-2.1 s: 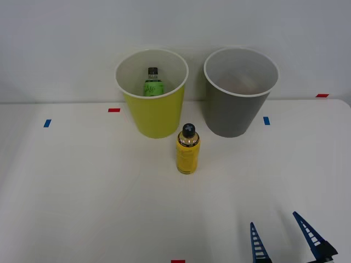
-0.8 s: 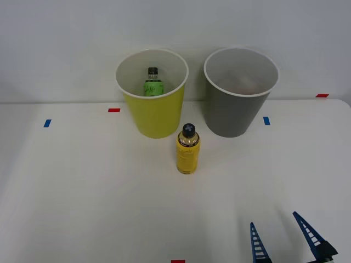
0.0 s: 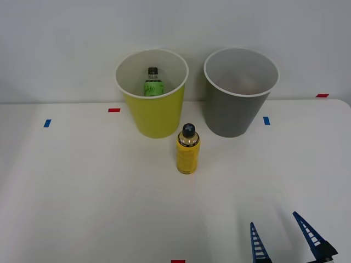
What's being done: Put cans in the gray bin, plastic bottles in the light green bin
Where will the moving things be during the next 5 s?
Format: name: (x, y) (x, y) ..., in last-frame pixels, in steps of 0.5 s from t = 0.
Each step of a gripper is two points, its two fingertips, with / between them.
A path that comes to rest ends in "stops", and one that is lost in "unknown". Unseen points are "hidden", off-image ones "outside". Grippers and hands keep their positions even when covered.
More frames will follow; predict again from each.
robot's right gripper: (254, 226)/(294, 217) (253, 233)/(291, 222) (241, 232)/(278, 216) (224, 216)/(261, 200) (200, 186)/(233, 170) (181, 163)/(213, 150) (175, 156)/(207, 143) (174, 150)/(205, 139) (171, 147)/(203, 136) (172, 146)/(200, 136) (182, 140)/(189, 138)

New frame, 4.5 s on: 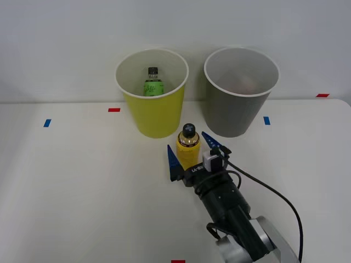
yellow-labeled plastic bottle: (188, 151) (190, 150) (195, 150) (219, 155) (230, 136) (203, 87) (173, 54) (145, 31) (142, 31) (141, 31) (143, 82)
robot's right gripper: (171, 147)/(201, 136) (182, 140)/(189, 138) (186, 141)/(193, 139) (213, 150)/(219, 147) (219, 120)/(225, 118) (189, 63)/(196, 63) (156, 25)/(163, 26) (135, 18)/(142, 19) (133, 21)/(141, 21) (129, 21)/(142, 22) (115, 21)/(153, 23)

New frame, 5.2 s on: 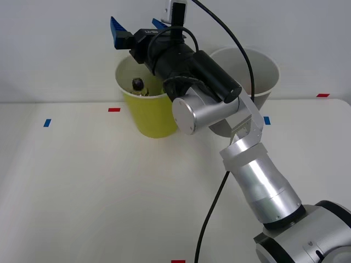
robot's right gripper: (115, 21)/(153, 23) (116, 21)/(155, 22) (117, 20)/(155, 21) (133, 12)/(172, 11) (172, 47)/(209, 43) (215, 98)/(253, 88) (239, 153)/(276, 143) (251, 190)/(289, 183) (266, 221)/(308, 217) (280, 244)/(324, 241) (260, 258)/(298, 245)

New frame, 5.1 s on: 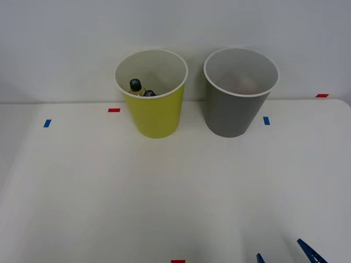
robot's right gripper: (262, 258)/(299, 244) (263, 246)/(297, 233) (267, 246)/(301, 233) (266, 247)/(299, 235) (263, 248)/(296, 233) stops

